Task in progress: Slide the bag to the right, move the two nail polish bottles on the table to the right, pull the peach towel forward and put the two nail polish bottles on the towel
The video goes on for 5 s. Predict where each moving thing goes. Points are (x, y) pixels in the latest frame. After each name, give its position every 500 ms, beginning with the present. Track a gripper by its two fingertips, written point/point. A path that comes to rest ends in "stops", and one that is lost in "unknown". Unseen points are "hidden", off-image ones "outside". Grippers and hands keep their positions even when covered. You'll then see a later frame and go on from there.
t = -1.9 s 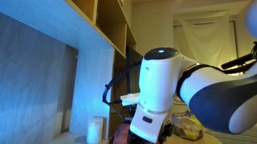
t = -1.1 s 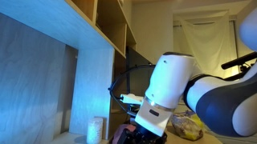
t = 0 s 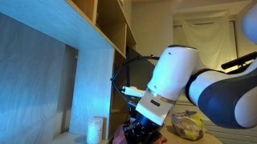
peach towel: (136, 136) (136, 135) (141, 127) (151, 122) (160, 126) (167, 133) (171, 136) (170, 136) (166, 136) (163, 136) (162, 136)
gripper: outside (131, 142)/(133, 142) (142, 114)/(144, 115) (158, 102)/(159, 104) (174, 106)/(176, 107) (199, 133)/(201, 134) outside outside outside outside outside

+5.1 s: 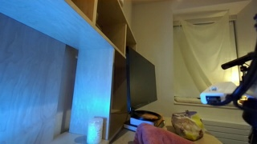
peach towel: (161, 136) (161, 136) (161, 136) (161, 136) (158, 136) (157, 136) (158, 135) (172, 133) (180, 133) (188, 136) (192, 137)
gripper: outside (215, 131)/(228, 127) (201, 141)/(216, 137) outside outside outside outside (193, 142)/outside outside outside outside

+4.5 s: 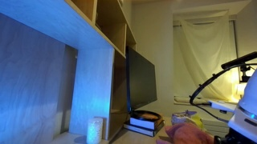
peach towel: (188, 136) (192, 137) (195, 137) stops
gripper: outside outside outside outside outside (224, 127)/(240, 133) (226, 129)/(242, 135) (230, 142)/outside outside outside outside

